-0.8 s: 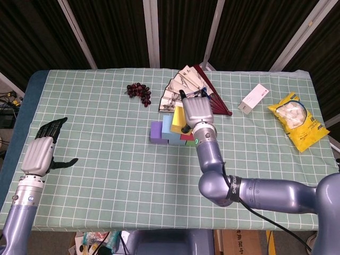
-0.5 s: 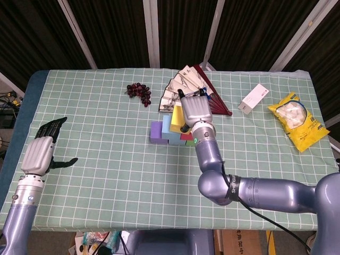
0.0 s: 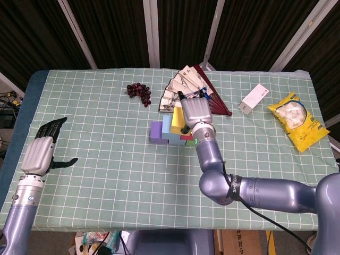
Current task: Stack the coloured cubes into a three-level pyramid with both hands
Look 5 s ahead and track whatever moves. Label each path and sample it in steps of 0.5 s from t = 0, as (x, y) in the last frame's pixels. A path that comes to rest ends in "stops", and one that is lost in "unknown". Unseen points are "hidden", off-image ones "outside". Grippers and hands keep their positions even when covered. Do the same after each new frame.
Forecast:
robot's right hand: (186, 119) (185, 118) (184, 116) (184, 117) (184, 116) (186, 115) (186, 116) (188, 116) (188, 117) (187, 115) (185, 110)

